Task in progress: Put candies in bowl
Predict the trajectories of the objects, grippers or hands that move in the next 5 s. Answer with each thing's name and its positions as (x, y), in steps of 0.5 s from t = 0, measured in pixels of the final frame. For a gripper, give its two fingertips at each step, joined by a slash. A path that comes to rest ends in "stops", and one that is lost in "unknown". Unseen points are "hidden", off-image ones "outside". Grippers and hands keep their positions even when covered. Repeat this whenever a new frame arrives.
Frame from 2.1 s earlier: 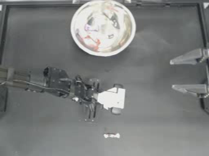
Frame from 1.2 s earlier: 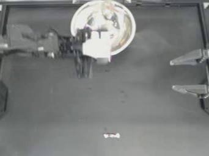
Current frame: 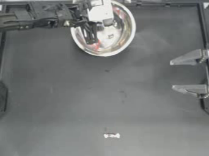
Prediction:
left gripper: (106, 21)/(106, 24) (106, 18)/(109, 32) (100, 24)/(102, 40) (83, 52)/(84, 67) (56, 77)/(54, 92) (50, 78)/(49, 93) (45, 79)/(43, 94) (44, 78)/(42, 94) (46, 79)/(44, 94) stops
right gripper: (170, 63)/(172, 87) (170, 63)/(172, 87) (170, 64)/(172, 87) (170, 64)/(171, 88) (168, 64)/(170, 88) (151, 79)/(151, 101) (133, 93)/(132, 115) (111, 114)/(112, 134) (106, 125)/(108, 144) (107, 127)/(108, 144) (107, 129)/(109, 144)

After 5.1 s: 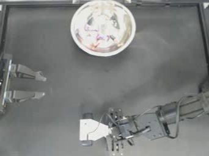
white and brown wrapped candy: hidden hidden hidden (112, 129) (110, 106) (109, 60) (106, 29) (104, 21) (104, 25) stops
right gripper: (107, 129)/(109, 145) (108, 131)/(109, 139) (108, 133)/(109, 136) (110, 128)/(110, 131) (108, 104)/(108, 108) (107, 58)/(106, 61) (106, 26)/(105, 29) (104, 15)/(101, 21) (105, 13)/(98, 25) (108, 12)/(101, 30) (117, 32)/(112, 54)

